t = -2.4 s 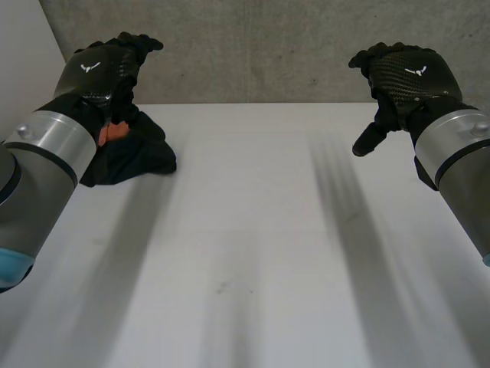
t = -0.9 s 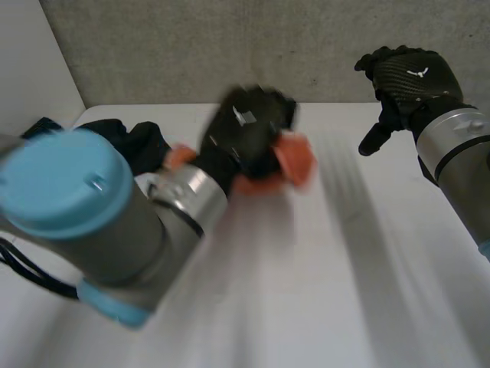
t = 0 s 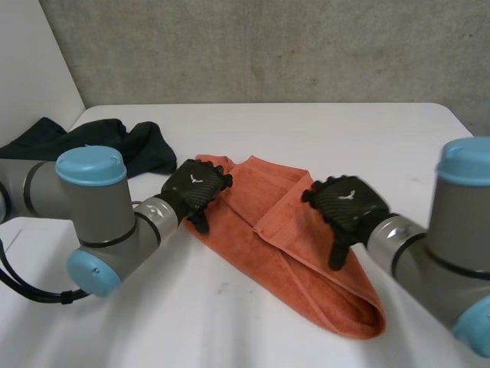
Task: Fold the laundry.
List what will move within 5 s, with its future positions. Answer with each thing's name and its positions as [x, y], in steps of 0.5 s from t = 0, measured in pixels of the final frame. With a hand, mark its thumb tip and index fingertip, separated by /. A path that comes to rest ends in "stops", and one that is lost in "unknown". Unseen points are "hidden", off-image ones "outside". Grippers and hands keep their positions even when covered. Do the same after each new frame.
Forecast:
orange towel: [285, 241] [285, 241] [280, 234] [270, 234] [272, 232] [274, 211] [263, 160] [273, 159] [261, 111] [266, 147] [271, 183]
left robot hand: [204, 231]/[230, 181] [197, 227]/[215, 192] [186, 184]/[200, 159] [162, 205]/[182, 165] [180, 222]/[206, 169] [171, 197]/[189, 169] [118, 108]/[124, 87] [129, 104]/[133, 81] [127, 117]/[132, 91] [139, 176]/[152, 141] [151, 234]/[171, 192]
right robot hand: [335, 267]/[303, 197] [307, 255]/[265, 202] [305, 205]/[280, 173] [307, 241]/[263, 192] [296, 230]/[265, 202] [359, 190]/[334, 156] [462, 105]/[446, 66] [441, 91]/[429, 55] [431, 89]/[424, 56] [435, 157]/[422, 125] [439, 226]/[419, 194]

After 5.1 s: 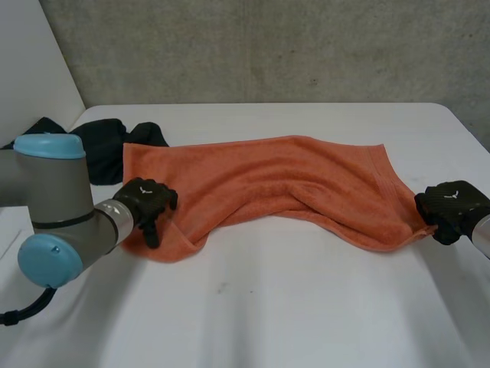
orange towel: [272, 190] [272, 190] [279, 193] [285, 202] [285, 218] [285, 209] stops
left robot hand: [154, 245]/[175, 202] [154, 237]/[172, 211] [129, 205]/[144, 178] [87, 234]/[103, 207] [122, 216]/[135, 189] [143, 180]/[150, 153] [150, 184]/[160, 122] [151, 198]/[161, 136] [152, 212]/[163, 149] [154, 213]/[170, 146] [159, 217]/[176, 149]
right robot hand: [439, 239]/[419, 208] [439, 240]/[419, 208] [464, 235]/[455, 215] outside [480, 210]/[467, 184] [451, 181]/[436, 144] [429, 172]/[413, 116] [405, 182]/[390, 131] [382, 192]/[367, 146] [443, 228]/[420, 176] [446, 227]/[432, 200]

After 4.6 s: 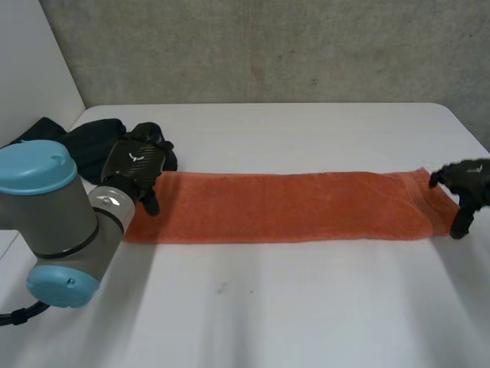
orange towel: [286, 207] [286, 207] [348, 215] [334, 219] [300, 219] [299, 219] [299, 219] [296, 218] [291, 215] [283, 221] [282, 225]
left robot hand: [154, 213]/[171, 145] [160, 218]/[177, 149] [159, 219]/[177, 150] [164, 213]/[180, 142] [199, 218]/[222, 149] [238, 225]/[264, 160] [215, 198]/[227, 140] [213, 206]/[229, 139] [201, 197]/[215, 122] [239, 203]/[256, 126] [252, 254]/[264, 186]
right robot hand: [456, 235]/[431, 182] [444, 225]/[432, 205] outside [386, 204]/[357, 173] [287, 260]/[253, 218] [360, 264]/[338, 209] [363, 264]/[346, 223] [350, 252]/[332, 218] [300, 232]/[274, 201] [313, 224]/[295, 163] [320, 246]/[303, 187]

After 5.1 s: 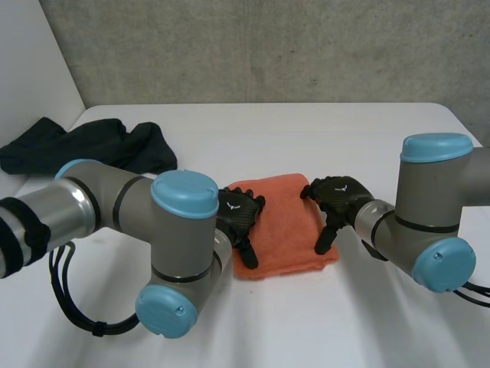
orange towel: [282, 225] [278, 224] [274, 222] [269, 220] [333, 178] [435, 158] [458, 157] [460, 158] stops
dark shorts: [96, 152] [96, 152] [96, 152] [96, 152] [96, 152] [96, 152] [96, 152] [96, 152] [96, 152] [111, 153] [200, 184]
left robot hand: [253, 266]/[263, 200] [249, 251]/[271, 179] [246, 236]/[280, 158] [242, 222]/[289, 137] [243, 227]/[288, 144] [245, 233]/[287, 153] [202, 211]/[236, 144] [148, 181]/[173, 130] [93, 152]/[109, 117] [98, 157]/[111, 132] [179, 152]/[197, 117]
right robot hand: [320, 251]/[302, 195] [313, 250]/[301, 199] [306, 249]/[299, 202] [299, 248]/[297, 205] [368, 172]/[364, 147] outside outside outside [323, 284]/[270, 228] [349, 279]/[304, 217] [379, 220]/[353, 150]

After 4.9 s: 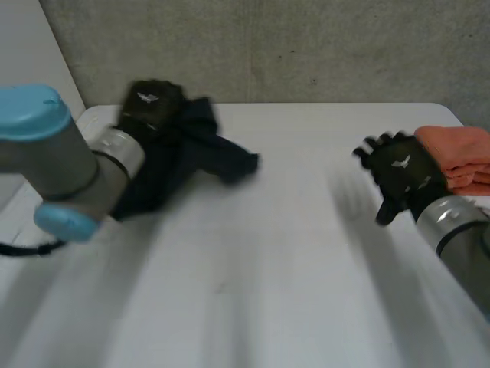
dark shorts: [175, 159] [302, 284] [297, 273] [292, 263] [201, 159] [214, 163] [269, 223] [275, 230] [275, 196] [272, 106] [243, 207]
left robot hand: [170, 134]/[186, 107] [213, 225]/[240, 153] [201, 220]/[222, 168] [189, 216]/[204, 182] [192, 107]/[204, 82] [287, 187]/[313, 121] [238, 220]/[265, 144] [180, 194]/[198, 149] [164, 154]/[179, 131] [123, 35]/[142, 22] [168, 130]/[182, 100]
right robot hand: [381, 222]/[355, 151] [367, 216]/[342, 148] [369, 258]/[336, 186] [371, 301]/[329, 225] [376, 296]/[328, 225] [392, 269]/[349, 198] [382, 240]/[346, 170] [342, 228]/[320, 172] [335, 180]/[322, 142] [388, 59]/[369, 27] [333, 184]/[310, 155]

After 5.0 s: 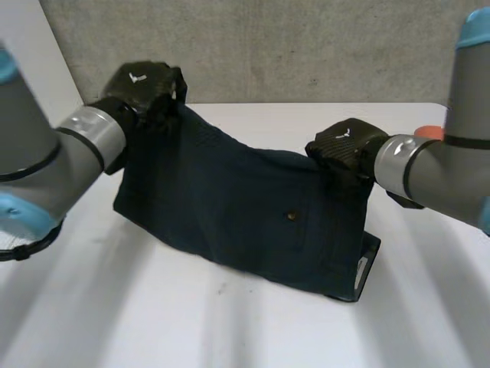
dark shorts: [243, 207] [239, 38] [245, 163] [260, 180] [276, 197] [285, 207] [284, 207] [283, 207] [283, 207] [284, 205] [285, 203]
left robot hand: [168, 130]/[182, 100] outside [172, 215]/[188, 188] [194, 195]/[207, 158] [215, 175]/[226, 128] [225, 173]/[236, 116] [216, 198]/[232, 131] [207, 223]/[228, 146] stops
right robot hand: [333, 184]/[310, 155] outside [323, 190]/[299, 162] [340, 194]/[320, 161] [357, 198]/[341, 160] [374, 208]/[360, 168] [390, 226]/[377, 189] [406, 244]/[393, 211] [378, 264]/[368, 217] [377, 254]/[367, 218] [385, 239]/[376, 211]

